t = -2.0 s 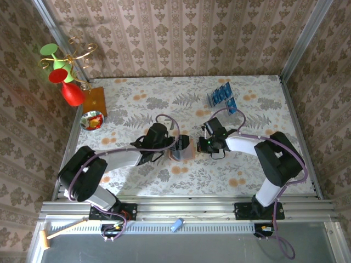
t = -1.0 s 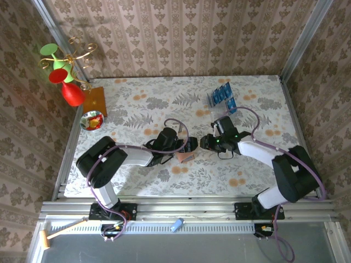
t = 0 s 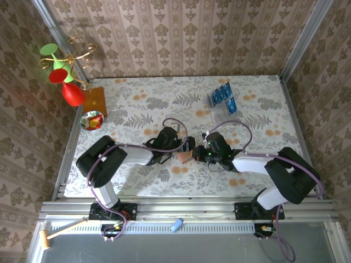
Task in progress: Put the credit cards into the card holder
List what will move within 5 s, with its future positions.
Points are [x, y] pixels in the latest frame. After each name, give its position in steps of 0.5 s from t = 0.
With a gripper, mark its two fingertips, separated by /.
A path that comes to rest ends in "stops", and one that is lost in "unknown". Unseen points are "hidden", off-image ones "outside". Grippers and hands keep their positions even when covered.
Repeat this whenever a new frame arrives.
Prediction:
robot's left gripper: [180, 139]/[195, 138] [174, 132]/[190, 131] [162, 139]/[180, 141] [165, 141]/[182, 144] stops
robot's right gripper: [191, 152]/[192, 152] [190, 154]/[190, 154] [189, 153]/[190, 153] [189, 153]/[190, 153] [189, 153]/[189, 153] [194, 132]/[197, 133] [197, 139]/[201, 139] [194, 141]/[198, 141] [195, 140]/[197, 140] [196, 140]/[196, 140] [189, 140]/[189, 140]

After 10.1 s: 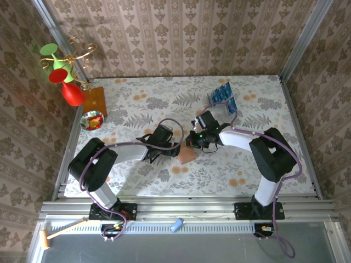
robot's right gripper: [185, 143]/[186, 143] [185, 144]/[185, 144] [184, 145]/[184, 145] [184, 146]/[184, 146] [185, 147]/[185, 147] [185, 147]/[185, 147] [183, 147]/[184, 147] [182, 146]/[183, 146] [187, 138]/[193, 139] [188, 146]/[195, 145] [186, 147]/[192, 145]

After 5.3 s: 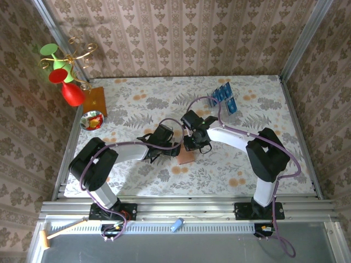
robot's right gripper: [187, 146]/[191, 145] [189, 146]/[190, 146] [186, 146]/[186, 146] [184, 147]/[184, 147] [185, 148]/[185, 148] [185, 147]/[185, 147] [184, 148]/[185, 148] stops

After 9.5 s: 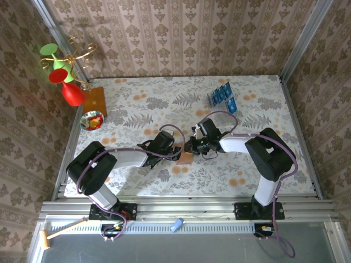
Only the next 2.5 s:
robot's left gripper: [163, 144]/[180, 147] [154, 133]/[172, 135] [121, 120]/[140, 117] [104, 128]/[124, 126] [107, 124]/[126, 123] [106, 122]/[125, 122]
robot's right gripper: [183, 149]/[184, 149] [177, 127]/[191, 131] [225, 115]/[243, 122] [250, 126]/[270, 133] [245, 124]/[265, 128] [238, 119]/[257, 120]

